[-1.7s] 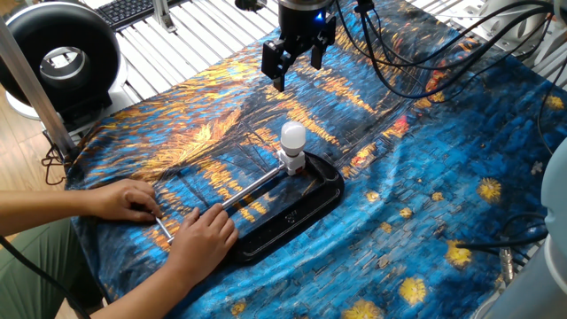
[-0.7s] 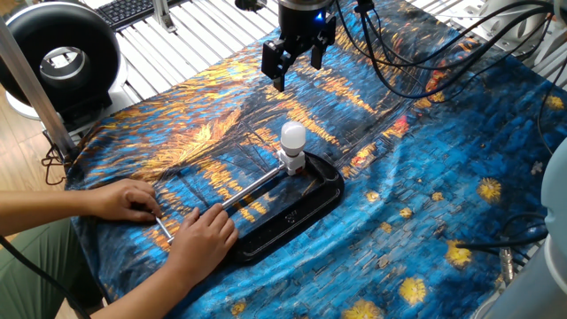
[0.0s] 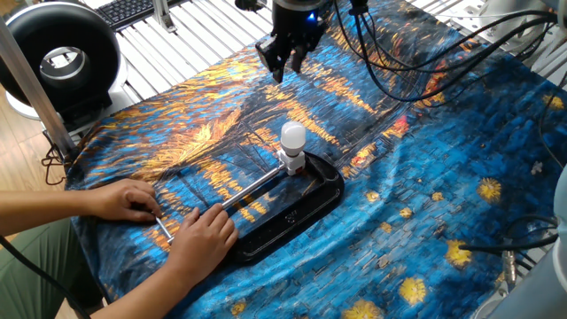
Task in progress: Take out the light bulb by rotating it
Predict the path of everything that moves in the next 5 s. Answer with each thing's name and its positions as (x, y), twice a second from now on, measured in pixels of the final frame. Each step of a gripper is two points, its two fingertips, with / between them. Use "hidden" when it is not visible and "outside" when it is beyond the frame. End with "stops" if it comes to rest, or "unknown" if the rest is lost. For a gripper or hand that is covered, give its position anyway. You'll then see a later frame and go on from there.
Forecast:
gripper: (286, 78)/(287, 78) (281, 75)/(282, 75) (281, 78)/(281, 78) (281, 79)/(281, 79) (281, 81)/(282, 81) (282, 82)/(282, 82) (289, 91)/(298, 87) (295, 102)/(296, 102) (294, 116)/(313, 102) (303, 128)/(325, 106) (307, 130)/(328, 105)

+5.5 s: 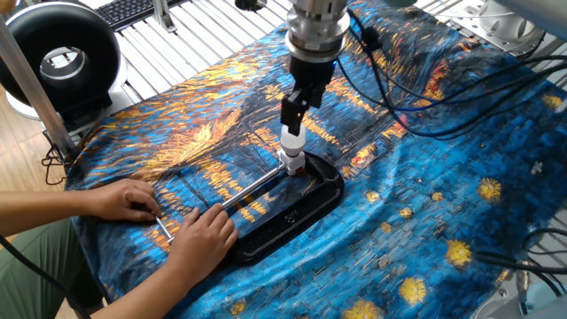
gripper: (294, 133)/(314, 109) (289, 136)/(307, 113) (286, 139)/(303, 115) (285, 140)/(301, 117) (287, 147)/(299, 121) (294, 150)/(297, 122) (292, 147)/(296, 120) (286, 142)/(301, 122) (286, 141)/(304, 125) (284, 142)/(301, 129) (283, 141)/(298, 130)

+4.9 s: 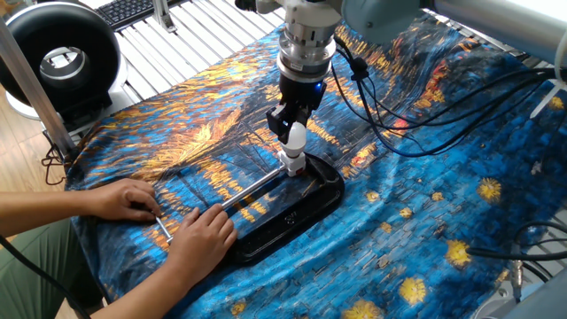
gripper: (283, 141)/(298, 130) (286, 139)/(296, 132) (294, 136)/(295, 135) (294, 135)/(295, 135) (293, 137)/(294, 136) (293, 137)/(293, 136) (291, 136)/(291, 136) stops

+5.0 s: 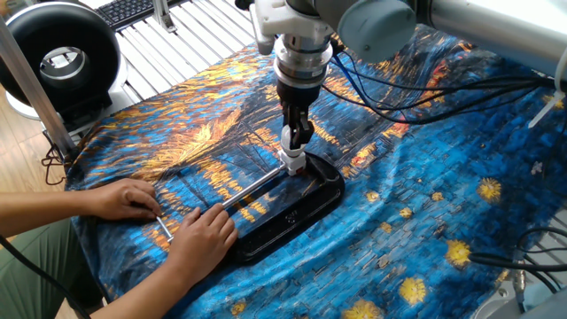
gripper: (289, 133)/(289, 132) (290, 134)/(287, 127) (296, 138)/(286, 116) (301, 138)/(287, 111) (308, 145)/(303, 118) (299, 149)/(308, 127) (292, 146)/(305, 126) (288, 145)/(302, 127) (286, 145)/(301, 128) (287, 144)/(301, 129) (290, 142)/(299, 133)

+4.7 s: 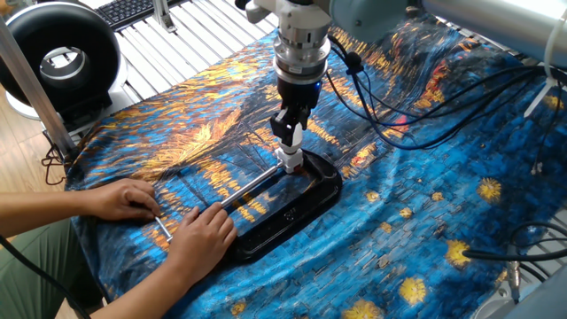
gripper: (288, 144)/(300, 131) (292, 140)/(298, 134) (291, 134)/(292, 133) (290, 130)/(290, 130) (291, 127)/(291, 126) (289, 134)/(294, 120) (286, 136)/(293, 117) (285, 138)/(292, 118) (283, 141)/(290, 120) (284, 138)/(288, 126) (286, 133)/(287, 130)

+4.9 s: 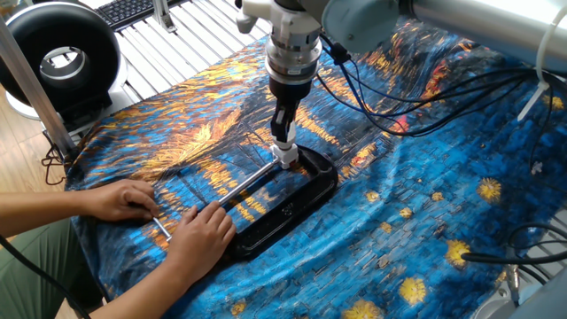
white bulb socket with red switch: (284, 154) (284, 154) (284, 153) (282, 151) (278, 148) (276, 146) (279, 149) (281, 152) stops
gripper: (286, 133)/(287, 130) (286, 130)/(286, 129) (289, 126)/(289, 125) (285, 120)/(285, 120) (278, 116)/(277, 113) (288, 125)/(275, 103) (295, 126)/(280, 101) (300, 139)/(300, 114) (288, 144)/(300, 124) (282, 143)/(297, 126) (284, 141)/(300, 124)

